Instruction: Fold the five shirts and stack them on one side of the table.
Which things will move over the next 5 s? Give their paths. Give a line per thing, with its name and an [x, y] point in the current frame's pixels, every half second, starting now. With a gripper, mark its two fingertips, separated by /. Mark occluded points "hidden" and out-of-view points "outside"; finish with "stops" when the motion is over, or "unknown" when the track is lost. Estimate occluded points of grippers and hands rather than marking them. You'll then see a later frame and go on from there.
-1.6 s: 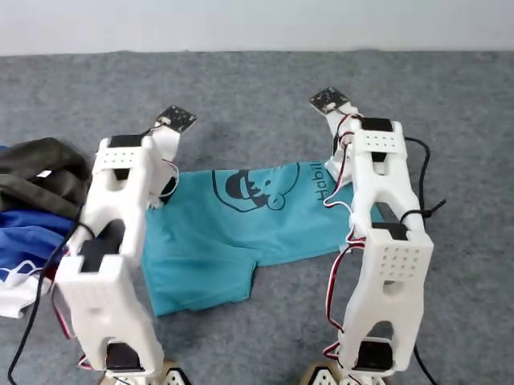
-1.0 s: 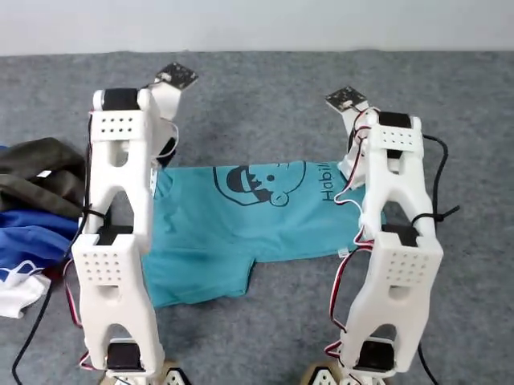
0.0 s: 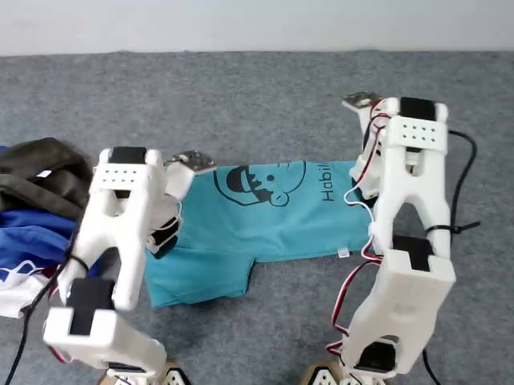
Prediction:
left gripper: [160, 258]/[150, 247] [161, 251]/[151, 242] [162, 245]/[152, 237] [165, 237]/[155, 230] [168, 229]/[159, 223] [170, 250]/[162, 243] [171, 289]/[164, 280] [173, 283]/[165, 275] [176, 278]/[167, 269] [185, 288]/[170, 268] [186, 287]/[172, 269]
right gripper: [373, 205]/[359, 201] [393, 192]/[377, 189] [413, 180]/[395, 177] [421, 194]/[405, 191] [430, 208]/[414, 204] [435, 218]/[420, 214] [432, 222]/[417, 218] stops

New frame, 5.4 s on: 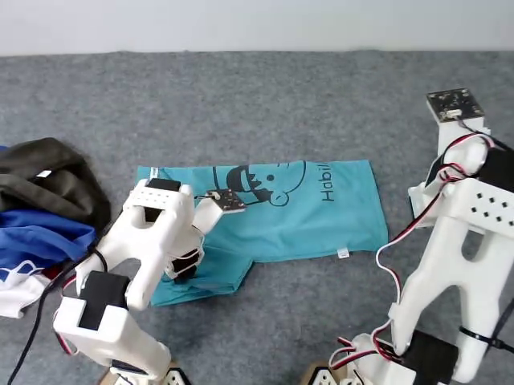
teal printed T-shirt: [251, 225] [250, 225] [250, 226] [250, 227] [250, 227] [250, 227] [249, 226] [248, 225] [247, 223] [256, 211] [258, 209]
left gripper: [180, 282]/[174, 276] [180, 275]/[174, 269] [180, 268]/[174, 261] [181, 261]/[174, 254] outside outside outside outside outside outside outside
right gripper: [430, 225]/[414, 221] [430, 225]/[414, 221] [430, 225]/[414, 221] [430, 225]/[414, 221] [340, 249]/[323, 248] [250, 273]/[232, 276] [207, 284]/[193, 287] [197, 285]/[187, 287] [186, 286]/[181, 287] [199, 231]/[194, 234] [219, 205]/[213, 207]

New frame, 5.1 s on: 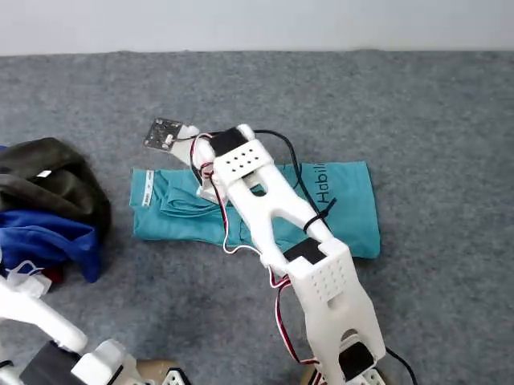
teal printed T-shirt: [258, 209] [258, 209] [258, 209] [258, 210] [258, 212] [259, 213] [259, 213] [259, 213] [259, 213] [259, 213] [268, 214]
right gripper: [223, 201]/[218, 203] [208, 209]/[201, 212] [213, 207]/[206, 210] [204, 215]/[198, 218] [201, 212]/[194, 215] [217, 204]/[209, 207] [258, 172]/[246, 175] [342, 191]/[327, 191] [364, 209]/[346, 204] [357, 220]/[346, 214] [364, 221]/[358, 218]

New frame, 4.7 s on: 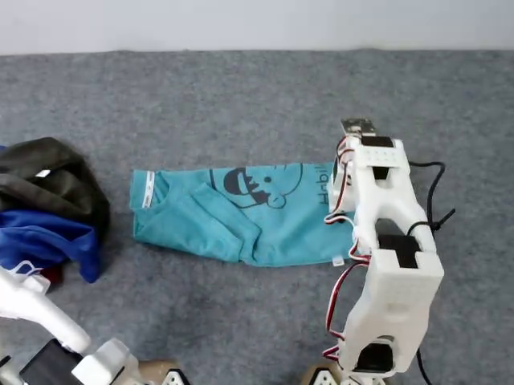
teal printed T-shirt: [259, 213] [274, 214] [274, 214] [274, 213] [275, 213] [267, 211] [264, 209] stops
right gripper: [352, 222]/[345, 219] [372, 221]/[366, 218] [341, 215]/[335, 214] [310, 210]/[304, 210] [279, 205]/[273, 206] [254, 209]/[248, 211] [241, 214]/[233, 215] [235, 218]/[224, 220] [229, 222]/[216, 225] [217, 226]/[202, 229] [279, 220]/[265, 217]

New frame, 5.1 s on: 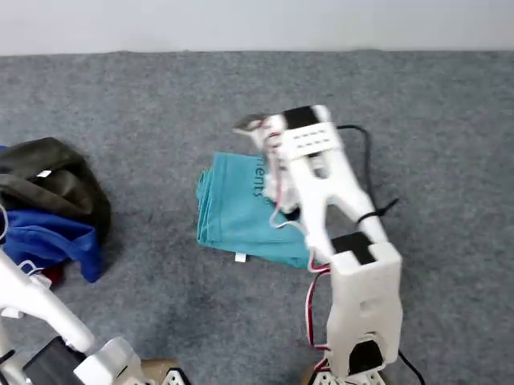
teal printed T-shirt: [262, 209] [262, 217] [262, 217] [262, 217] [261, 217] [261, 217] [260, 217] [260, 218] [261, 218] [271, 215] [305, 202]
right gripper: [295, 218]/[281, 213] [298, 256]/[283, 241] [292, 251]/[277, 239] [287, 246]/[272, 237] [252, 249]/[238, 246] [245, 249]/[233, 250] [271, 245]/[259, 246] [283, 252]/[270, 248] [281, 258]/[269, 250] [298, 249]/[288, 237] [357, 208]/[349, 204]

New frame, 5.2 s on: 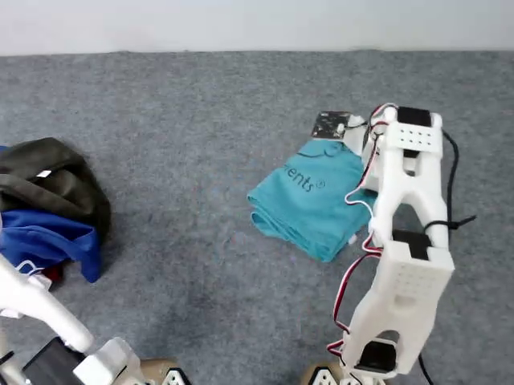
teal printed T-shirt: [318, 197] [314, 188] [313, 186] [313, 186] [313, 195] [313, 194] [313, 192] [319, 190] [370, 202] [475, 227] [475, 230]
right gripper: [381, 192]/[373, 191] [373, 182]/[357, 179] [357, 192]/[343, 189] [320, 222]/[312, 210] [320, 252]/[313, 229] [321, 217]/[313, 205] [317, 199]/[311, 190] [323, 195]/[318, 189] [383, 207]/[377, 202] [500, 229]/[494, 225] [508, 239]/[497, 231]

